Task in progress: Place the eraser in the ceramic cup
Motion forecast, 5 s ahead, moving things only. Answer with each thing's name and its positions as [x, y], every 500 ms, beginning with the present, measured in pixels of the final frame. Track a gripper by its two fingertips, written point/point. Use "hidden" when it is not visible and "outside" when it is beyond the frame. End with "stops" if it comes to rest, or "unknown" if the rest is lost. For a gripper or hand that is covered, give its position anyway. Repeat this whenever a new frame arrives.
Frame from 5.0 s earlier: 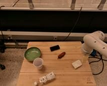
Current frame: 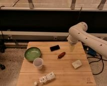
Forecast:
robot's right gripper: [70, 52]/[68, 41] [68, 51]/[66, 40] [67, 49]/[64, 39] [65, 49]/[63, 38] [64, 48]/[62, 38] [62, 48]/[60, 37] [61, 48]/[59, 38] [59, 48]/[57, 38] [58, 49]/[56, 39] [57, 50]/[55, 40] [56, 50]/[54, 41]

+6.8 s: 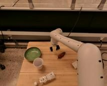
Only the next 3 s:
robot's right gripper: [54, 52]/[51, 44] [54, 52]/[51, 44] [55, 52]/[51, 44] [56, 53]/[53, 46] [56, 51]/[55, 48] [56, 49]/[56, 48] [57, 51]/[55, 47]

